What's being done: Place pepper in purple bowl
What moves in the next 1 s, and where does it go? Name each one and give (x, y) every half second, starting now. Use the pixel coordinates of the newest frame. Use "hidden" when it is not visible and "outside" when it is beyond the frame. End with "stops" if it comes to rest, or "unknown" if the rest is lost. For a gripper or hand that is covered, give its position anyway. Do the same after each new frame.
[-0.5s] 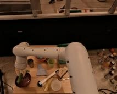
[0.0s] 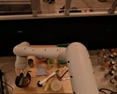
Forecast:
green pepper: (22, 80) (23, 78) (26, 80)

